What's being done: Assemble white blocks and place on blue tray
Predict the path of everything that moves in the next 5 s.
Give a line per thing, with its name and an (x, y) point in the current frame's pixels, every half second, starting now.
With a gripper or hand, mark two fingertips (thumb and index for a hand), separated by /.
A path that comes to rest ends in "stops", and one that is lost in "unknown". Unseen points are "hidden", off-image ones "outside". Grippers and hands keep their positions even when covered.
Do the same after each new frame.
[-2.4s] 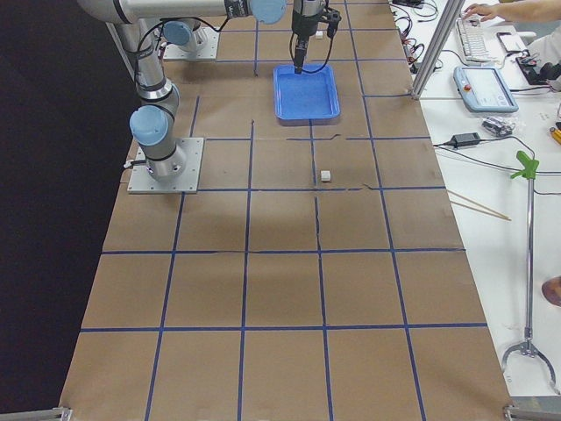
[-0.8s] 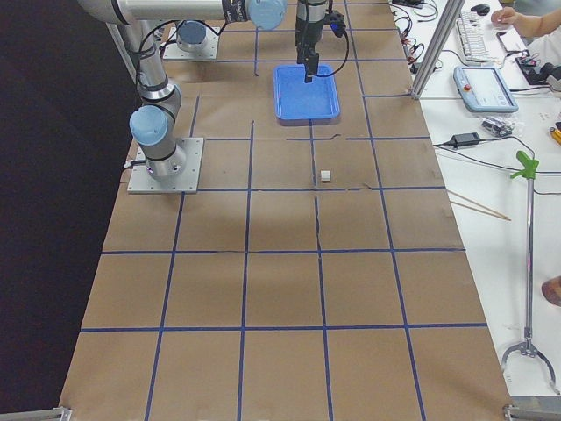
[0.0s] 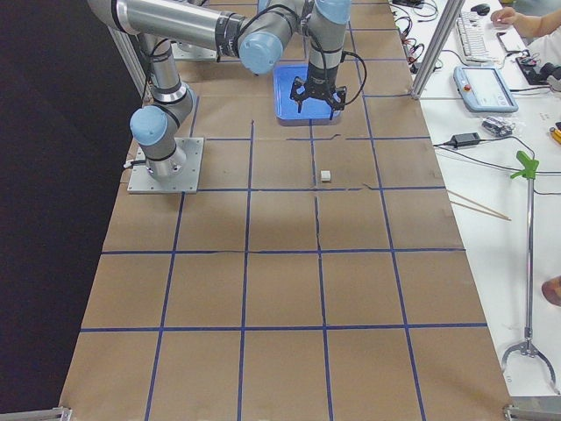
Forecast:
white block: hidden hidden (324, 31) (320, 44) (314, 64) (307, 79) (300, 90) (300, 90) (300, 91) (300, 91) hidden
left gripper (near arm): (299, 112)/(331, 119) (307, 135)/(335, 140) (315, 158)/(339, 162) (317, 169)/(339, 172) (316, 174)/(337, 175) (318, 176)/(334, 177) (321, 177)/(331, 177) (321, 176)/(330, 176) (322, 171)/(331, 171) (321, 160)/(330, 160) (313, 133)/(322, 133)
right gripper (far arm): outside outside (323, 31)/(327, 29) (318, 43)/(323, 42) (310, 63)/(318, 63) (303, 77)/(312, 77) (296, 88)/(305, 88) (295, 89)/(305, 89) (294, 85)/(310, 85) (291, 75)/(313, 73) (286, 46)/(307, 41)
person's hand: (498, 23)/(491, 19) (498, 23)/(491, 19) (498, 23)/(491, 19) (498, 23)/(491, 19) (498, 23)/(491, 19) (498, 23)/(491, 19) (498, 23)/(491, 19) (498, 23)/(491, 19) (499, 24)/(492, 20) (502, 26)/(495, 23) (508, 32)/(502, 29)

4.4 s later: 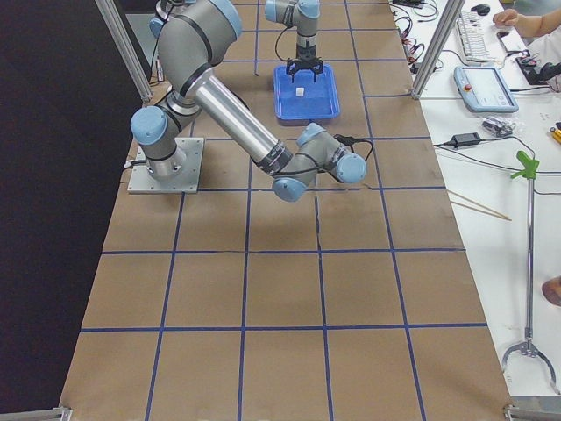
left gripper (near arm): (323, 167)/(332, 167) (315, 140)/(324, 140) (308, 114)/(317, 114) (297, 95)/(305, 95) (296, 92)/(304, 92) stops
right gripper (far arm): (293, 82)/(315, 82) (287, 53)/(309, 49) (281, 24)/(303, 17) (284, 11)/(288, 9) outside outside outside outside outside outside outside
person's hand: (501, 25)/(494, 21) (506, 31)/(500, 27) (512, 37)/(507, 33) (506, 30)/(499, 25) (507, 31)/(501, 26) (508, 32)/(502, 28) (509, 34)/(504, 29) stops

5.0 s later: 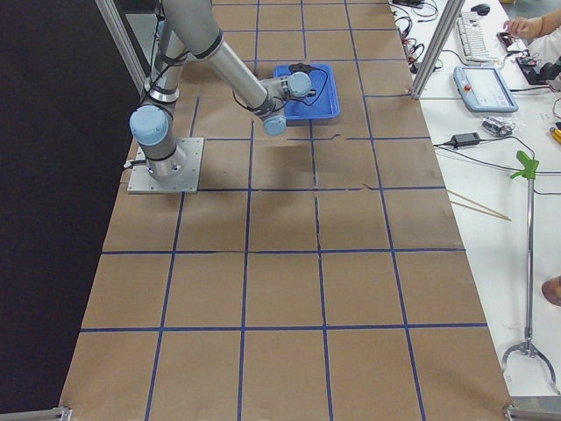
left gripper (near arm): (295, 90)/(304, 90) (295, 91)/(304, 91) (295, 92)/(304, 92) (295, 92)/(303, 92) (295, 92)/(304, 92) (295, 92)/(304, 92) (295, 92)/(304, 92) (295, 91)/(305, 89) (295, 90)/(306, 86) (294, 88)/(304, 82) (294, 86)/(300, 79)

